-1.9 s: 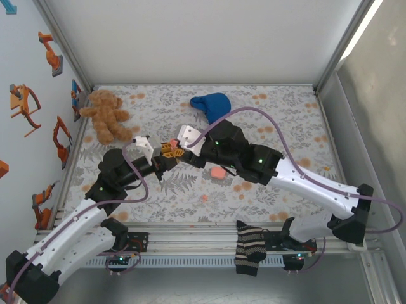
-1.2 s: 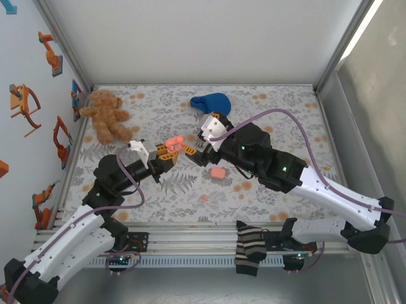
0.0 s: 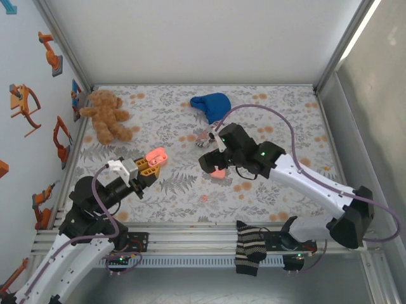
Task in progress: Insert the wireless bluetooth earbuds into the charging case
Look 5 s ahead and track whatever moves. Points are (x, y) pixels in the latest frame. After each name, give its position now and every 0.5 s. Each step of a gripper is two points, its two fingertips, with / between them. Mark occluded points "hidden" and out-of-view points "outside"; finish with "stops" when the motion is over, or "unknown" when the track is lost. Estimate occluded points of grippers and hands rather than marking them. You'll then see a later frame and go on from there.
robot's right gripper: (203, 161)/(222, 151) (204, 186)/(215, 183) (202, 194)/(210, 193) (199, 196)/(206, 194) (199, 198)/(205, 197) (201, 200)/(206, 198) (202, 199)/(206, 198) (201, 195)/(207, 193) (195, 193)/(203, 190) (197, 197)/(206, 192) (200, 199)/(209, 194)

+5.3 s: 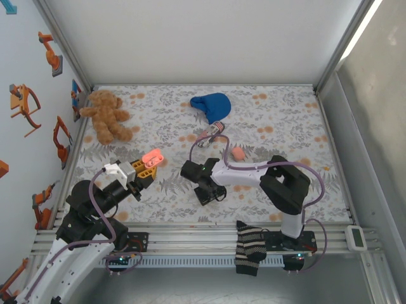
pink charging case: (153, 158) (153, 158) (153, 158) (153, 158) (153, 158) (153, 158) (156, 156) (162, 150) (174, 143) (187, 136) (190, 135)
robot's left gripper: (151, 162)/(155, 166) (151, 162)/(155, 166) (151, 162)/(155, 166) (151, 162)/(155, 166) (151, 162)/(155, 166) (151, 162)/(155, 166) (155, 159)/(158, 164) (161, 154)/(164, 158) (174, 146)/(177, 150) (187, 141)/(190, 145) (191, 141)/(193, 145)
robot's right gripper: (205, 200)/(215, 195) (204, 198)/(214, 193) (201, 198)/(209, 193) (200, 197)/(208, 194) (201, 198)/(207, 195) (202, 197)/(207, 195) (204, 196)/(208, 194) (209, 172)/(213, 170) (216, 134)/(221, 132) (204, 122)/(208, 119) (198, 126)/(202, 123)

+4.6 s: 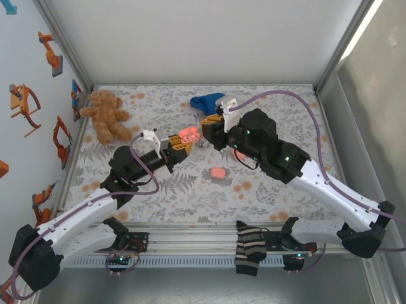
robot's right gripper: (202, 123)/(206, 120) (197, 127)/(202, 124) (197, 129)/(201, 126) (196, 130)/(200, 127) (196, 130)/(200, 127) (195, 131)/(200, 128) (192, 132)/(199, 127) (190, 129)/(201, 122) (191, 130)/(207, 119) (193, 136)/(209, 124) (190, 138)/(206, 127)

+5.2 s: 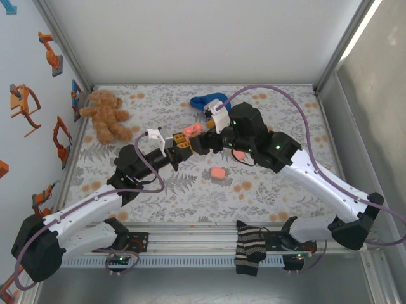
pink charging case: (193, 132) (193, 132) (193, 133) (194, 135) (196, 138) (196, 137) (196, 136) (197, 139) (195, 146) (193, 152) (192, 154)
robot's left gripper: (193, 138)/(196, 142) (193, 138)/(196, 142) (193, 138)/(196, 142) (194, 140)/(196, 145) (197, 142)/(198, 147) (198, 142)/(200, 147) (198, 141)/(200, 146) (197, 141)/(199, 146) (193, 147)/(194, 153) (192, 154)/(193, 160) (191, 155)/(192, 161)
robot's right gripper: (190, 138)/(206, 126) (193, 136)/(210, 126) (194, 136)/(210, 126) (205, 128)/(217, 121) (196, 131)/(202, 125) (194, 135)/(200, 130) (194, 136)/(200, 131) (198, 137)/(203, 130) (214, 146)/(221, 130) (203, 167)/(203, 147) (197, 163)/(197, 151)

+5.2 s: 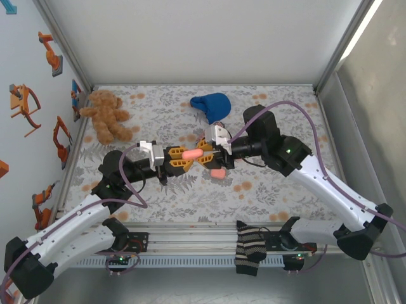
pink charging case: (192, 154) (192, 153) (197, 153) (204, 172) (211, 198) (210, 200) (210, 202) stops
robot's left gripper: (191, 155)/(192, 161) (189, 151)/(192, 165) (165, 147)/(176, 167) (145, 146)/(163, 164) (147, 146)/(165, 163) (149, 146)/(167, 163) (149, 145)/(168, 163) (129, 136)/(155, 145) (109, 139)/(134, 138) (102, 143)/(127, 140) (110, 141)/(133, 140)
robot's right gripper: (197, 161)/(197, 152) (197, 157)/(197, 151) (201, 157)/(202, 152) (206, 173)/(209, 171) (212, 198)/(215, 197) (211, 204)/(214, 203) (212, 202)/(220, 200) (224, 172)/(236, 166) (253, 144)/(277, 139) (277, 148)/(300, 151) (278, 143)/(299, 147)

